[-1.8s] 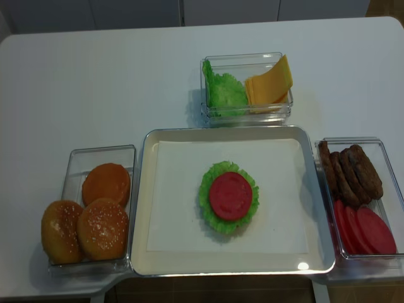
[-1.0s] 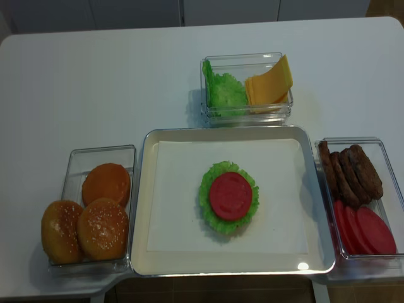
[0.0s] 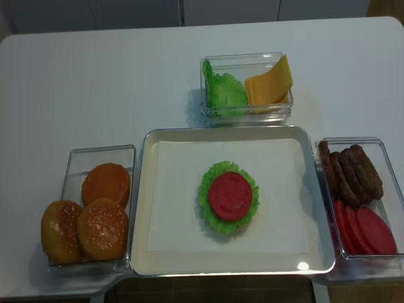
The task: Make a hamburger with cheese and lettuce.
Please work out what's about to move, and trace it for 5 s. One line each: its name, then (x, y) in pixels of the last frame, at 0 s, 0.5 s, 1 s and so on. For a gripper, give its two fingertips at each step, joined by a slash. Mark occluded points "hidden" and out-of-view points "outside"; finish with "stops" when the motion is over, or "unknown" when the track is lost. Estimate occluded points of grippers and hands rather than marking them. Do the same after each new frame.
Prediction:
brown burger patty: (329, 169) (329, 169) (329, 169) (329, 169) (329, 169) (330, 166) (332, 153) (335, 141) (326, 132) (273, 151) (244, 166)
black robot gripper: outside outside outside (350, 137)/(386, 136) (315, 159)/(353, 152) (318, 162)/(348, 157) (323, 146)/(347, 143) (329, 131)/(346, 130) (322, 119)/(334, 121) (268, 149)/(279, 148) (238, 173)/(249, 168)

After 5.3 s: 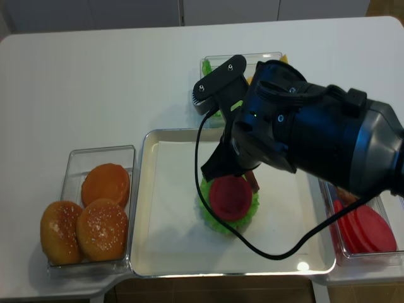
brown burger patty: (244, 167) (246, 172) (247, 175) (245, 166) (245, 174) (243, 179) (243, 180) (241, 183) (237, 186) (230, 195) (225, 199)
black robot gripper: (239, 175)/(249, 170) (239, 179)/(251, 173) (239, 181)/(251, 175) (238, 170)/(250, 165) (237, 175)/(249, 170) (235, 179)/(248, 174) (231, 181)/(250, 174) (224, 187)/(256, 174) (218, 191)/(260, 173) (215, 193)/(260, 173) (239, 173)/(283, 157)

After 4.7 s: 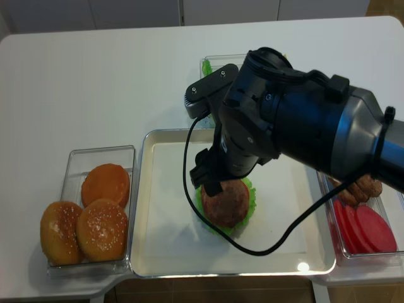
black robot gripper: (214, 194)/(260, 173) (258, 156)/(301, 144) (306, 131)/(346, 126) (361, 156)/(395, 154) (386, 211)/(403, 211) outside outside outside outside outside outside

